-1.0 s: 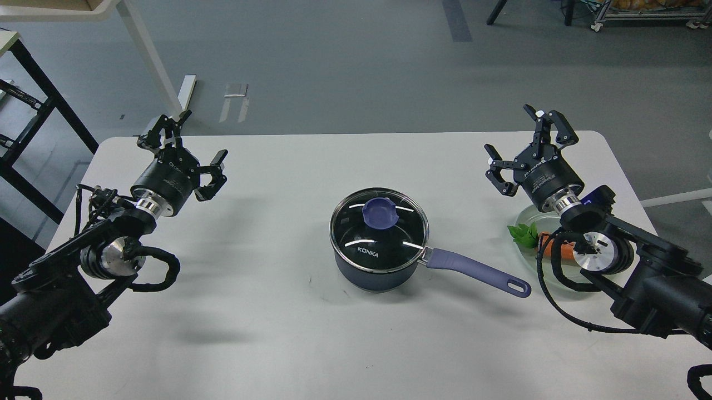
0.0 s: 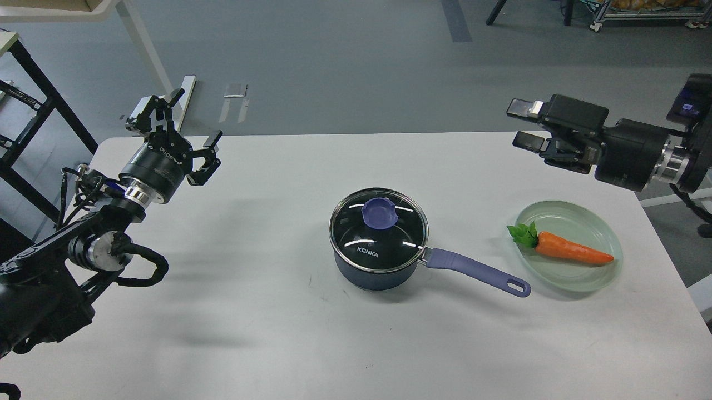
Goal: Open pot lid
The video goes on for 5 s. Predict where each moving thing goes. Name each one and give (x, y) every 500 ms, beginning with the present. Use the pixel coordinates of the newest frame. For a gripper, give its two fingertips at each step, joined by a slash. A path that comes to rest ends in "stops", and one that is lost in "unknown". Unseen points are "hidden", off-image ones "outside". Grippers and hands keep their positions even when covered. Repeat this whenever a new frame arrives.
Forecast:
robot's left gripper: (182, 89)/(218, 128) (190, 87)/(225, 126) (193, 86)/(228, 125) (194, 85)/(229, 124) (195, 84)/(230, 124) (305, 98)/(292, 120) (401, 217)/(381, 175) (403, 220)/(384, 177) (399, 227)/(381, 186) (396, 231)/(379, 195) (403, 221)/(395, 201)
robot's right gripper: (502, 121)/(511, 143) (493, 264)/(513, 225) (478, 294)/(492, 254) (476, 287)/(485, 263) (480, 283)/(484, 272) (482, 281)/(486, 271) stops

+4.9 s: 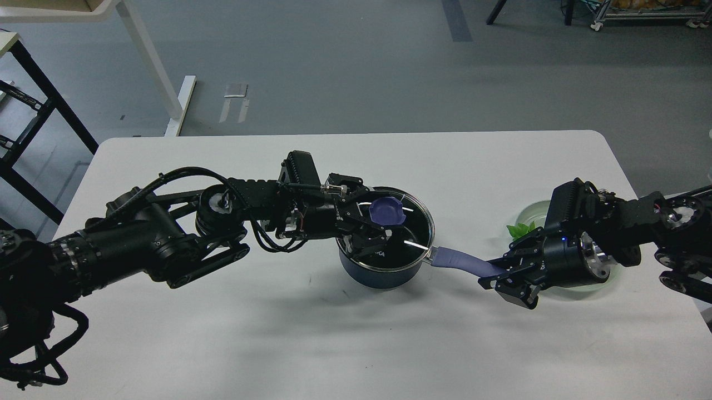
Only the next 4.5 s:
glass lid with blue knob: (386, 229) (352, 193) (225, 212) (206, 257) (201, 259) (204, 264) stops
robot's left gripper: (401, 221)/(393, 202) (359, 184)/(350, 164) (231, 203)/(218, 185) (213, 247)/(200, 231) (210, 259)/(189, 236) (212, 262)/(185, 231) (194, 149)/(170, 160) (167, 108)/(162, 142) (124, 53)/(154, 101) (170, 85)/(202, 127)
robot's right gripper: (486, 283)/(490, 272) (488, 283)/(492, 271) (488, 284)/(492, 273) (488, 283)/(493, 272) (489, 283)/(494, 272) (490, 282)/(494, 271) (493, 291)/(506, 259) (503, 260)/(525, 226) (503, 93)/(516, 113) (540, 73)/(520, 120)

